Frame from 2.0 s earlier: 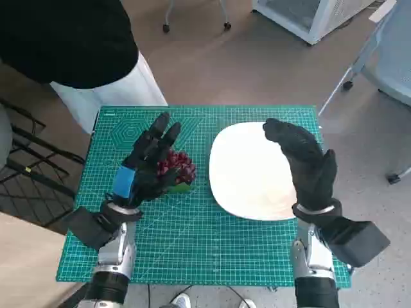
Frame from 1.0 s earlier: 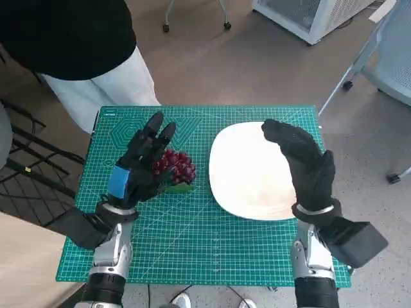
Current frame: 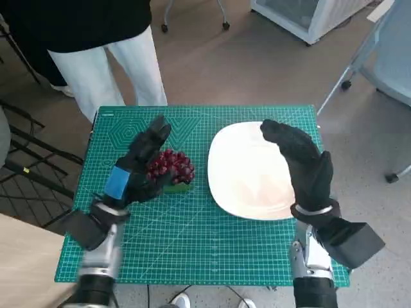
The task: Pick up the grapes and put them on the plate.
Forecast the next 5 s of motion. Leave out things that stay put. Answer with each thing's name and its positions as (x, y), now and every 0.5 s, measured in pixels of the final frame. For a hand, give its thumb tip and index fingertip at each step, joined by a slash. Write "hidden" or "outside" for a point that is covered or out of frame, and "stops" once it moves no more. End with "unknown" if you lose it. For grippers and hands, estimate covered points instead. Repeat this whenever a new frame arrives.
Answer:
left black-gloved robot hand: (171, 173)/(169, 126) (165, 188)/(163, 128) (163, 198)/(163, 131) (169, 197)/(170, 135) (176, 190)/(177, 134) (178, 186)/(181, 134) (180, 187)/(185, 138) (180, 185)/(186, 141) (179, 182)/(187, 144) (179, 179)/(185, 146) (179, 178)/(184, 146)
bare human hand: outside outside outside outside outside (70, 5)/(76, 12) (66, 8)/(72, 18) (66, 9)/(71, 19) (66, 9)/(71, 19) (63, 9)/(69, 18) (62, 8)/(68, 18)

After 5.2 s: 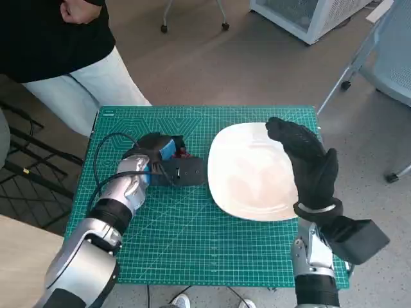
bunch of red grapes with green leaf: (171, 166) (171, 166) (173, 163) (177, 159) (181, 154) (185, 150) (235, 150) (248, 156) (250, 160) (255, 170) (261, 180)
left black-gloved robot hand: (179, 178)/(184, 146) (179, 178)/(184, 146) (182, 175)/(190, 145) (187, 172)/(198, 139) (192, 169)/(205, 133) (196, 166)/(213, 126) (245, 164)/(261, 128) (257, 167)/(273, 135) (259, 171)/(275, 137) (263, 173)/(282, 141) (260, 169)/(277, 129)
right black-gloved robot hand: (333, 150)/(271, 119) (332, 150)/(271, 119) (333, 148)/(272, 118) (337, 148)/(275, 117) (341, 147)/(278, 116) (344, 147)/(281, 115) (361, 149)/(294, 112) (371, 154)/(303, 113) (372, 157)/(306, 115) (368, 157)/(303, 116) (364, 157)/(299, 116)

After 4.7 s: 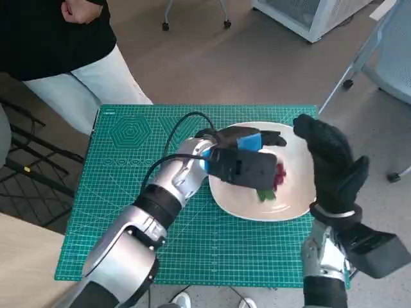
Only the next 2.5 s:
bunch of red grapes with green leaf: (258, 176) (263, 183) (266, 186) stops
left black-gloved robot hand: (265, 173)/(285, 143) (257, 166)/(272, 120) (218, 147)/(222, 101) (168, 141)/(168, 97) (148, 148)/(148, 103) (151, 152)/(146, 106)
right black-gloved robot hand: (365, 157)/(301, 116) (363, 157)/(299, 117) (361, 156)/(297, 117) (356, 155)/(293, 116) (352, 152)/(289, 114) (350, 149)/(286, 112)

